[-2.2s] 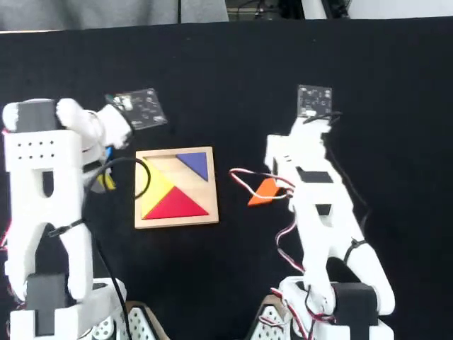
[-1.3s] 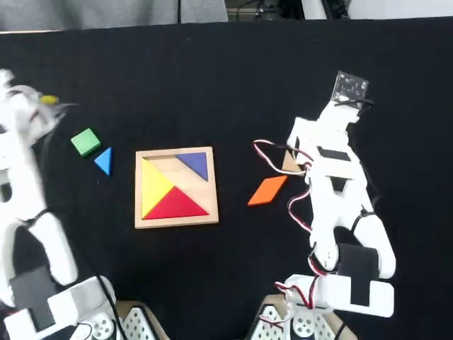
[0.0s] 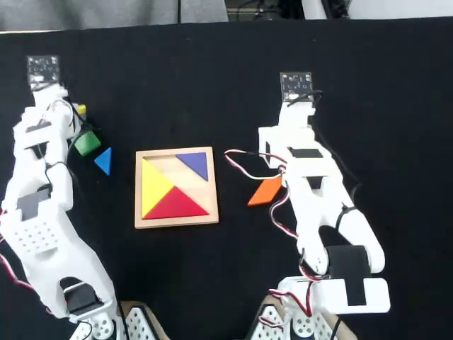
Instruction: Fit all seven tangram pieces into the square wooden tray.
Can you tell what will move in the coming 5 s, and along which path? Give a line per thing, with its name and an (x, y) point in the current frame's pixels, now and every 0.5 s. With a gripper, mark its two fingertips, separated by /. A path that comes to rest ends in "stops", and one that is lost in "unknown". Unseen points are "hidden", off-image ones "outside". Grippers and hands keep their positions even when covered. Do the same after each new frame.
small blue triangle: (105, 161) (105, 161) (105, 161) (105, 161) (105, 161) (105, 161) (106, 166) (107, 167) (107, 168) (106, 169) (102, 173)
green square: (86, 142) (82, 146) (79, 149) (77, 152) (77, 152) hidden hidden hidden hidden hidden hidden
left gripper: (84, 113)/(67, 129) (87, 125)/(66, 137) (90, 138)/(66, 144) (92, 146)/(66, 150) (93, 141)/(70, 148) (114, 143)/(92, 148) (112, 150)/(93, 154) (124, 154)/(101, 159) (130, 158)/(104, 164) (128, 160)/(103, 165) (115, 161)/(93, 166)

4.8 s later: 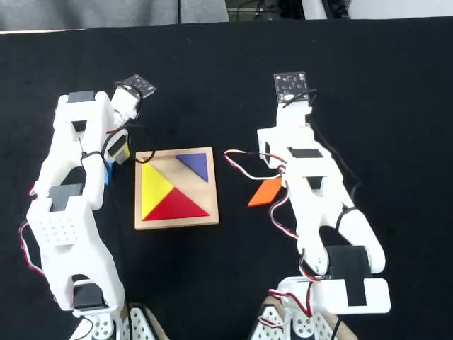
small blue triangle: (105, 171) (96, 175) (94, 179) (95, 183) (97, 187) hidden hidden hidden (89, 189) stops
left gripper: (125, 159)/(101, 164) (100, 165)/(79, 169) (89, 174)/(70, 177) (89, 184)/(70, 187) (88, 195)/(69, 197) (98, 198)/(76, 198) (108, 202)/(82, 198) (109, 198)/(83, 196) (110, 195)/(84, 194) (109, 191)/(85, 192) (108, 188)/(85, 192)

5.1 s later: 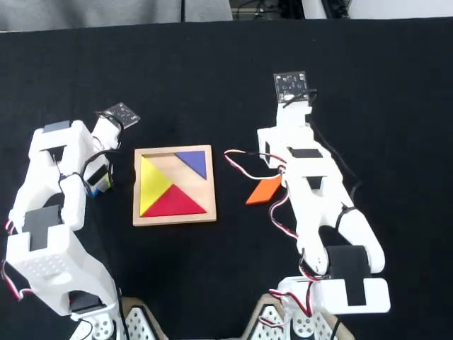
left gripper: (108, 188)/(86, 192) (100, 193)/(85, 186) (88, 199)/(79, 178) (83, 193)/(77, 172) (84, 194)/(77, 172) (85, 198)/(77, 174) (94, 210)/(86, 178) (96, 206)/(87, 178) stops

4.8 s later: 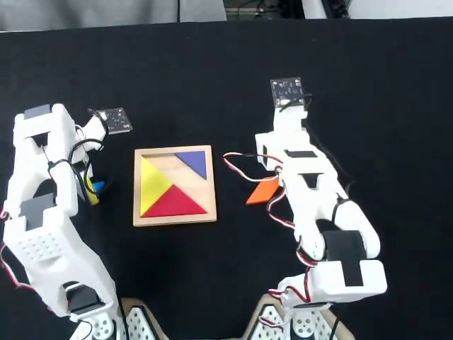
small blue triangle: (91, 190) (93, 189) (93, 189) (94, 182) (110, 159) (153, 152) (163, 155) (162, 154) (164, 156) (166, 161) (166, 165)
left gripper: (97, 204)/(89, 178) (98, 210)/(90, 181) (96, 204)/(90, 180) (96, 195)/(91, 174) (110, 172)/(107, 152) (151, 165)/(151, 145) (159, 168)/(162, 148) (159, 166)/(162, 147) (160, 169)/(162, 148) (161, 173)/(163, 151) (160, 176)/(161, 153)

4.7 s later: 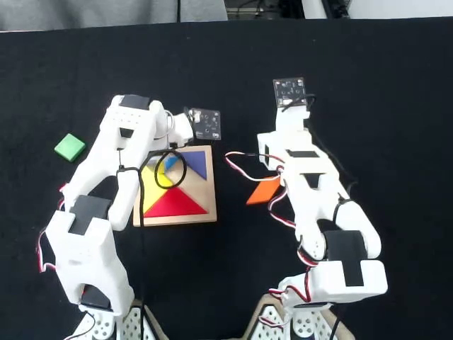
small blue triangle: (167, 162) (165, 166) (163, 170) (163, 170) (164, 170) (166, 170) (171, 169) (175, 168) hidden (158, 161) (157, 160)
left gripper: (161, 174)/(163, 152) (159, 176)/(160, 154) (157, 178)/(157, 156) (147, 169)/(147, 152) (155, 170)/(150, 160) (160, 172)/(152, 166) (164, 177)/(158, 169) (172, 178)/(165, 169) (169, 173)/(162, 166) (158, 170)/(152, 163) (155, 163)/(148, 158)

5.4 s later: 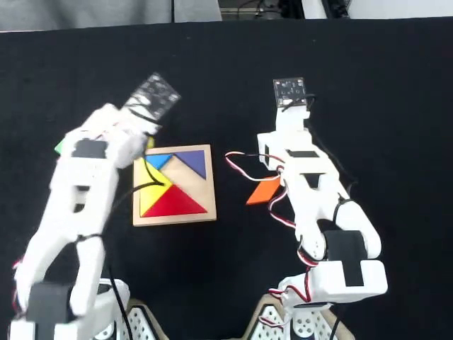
green square: (70, 147) (70, 147) (70, 147) (69, 147) (68, 147) (68, 148) (66, 147) (60, 140) (81, 140) (147, 163) (168, 174)
left gripper: (151, 145)/(142, 144) (79, 134)/(67, 137) (76, 149)/(56, 152) (81, 149)/(58, 154) (84, 151)/(59, 155) (84, 152)/(59, 155) (81, 151)/(57, 153) (75, 142)/(52, 145) (99, 139)/(74, 145) (166, 162)/(140, 165) (183, 173)/(158, 173)

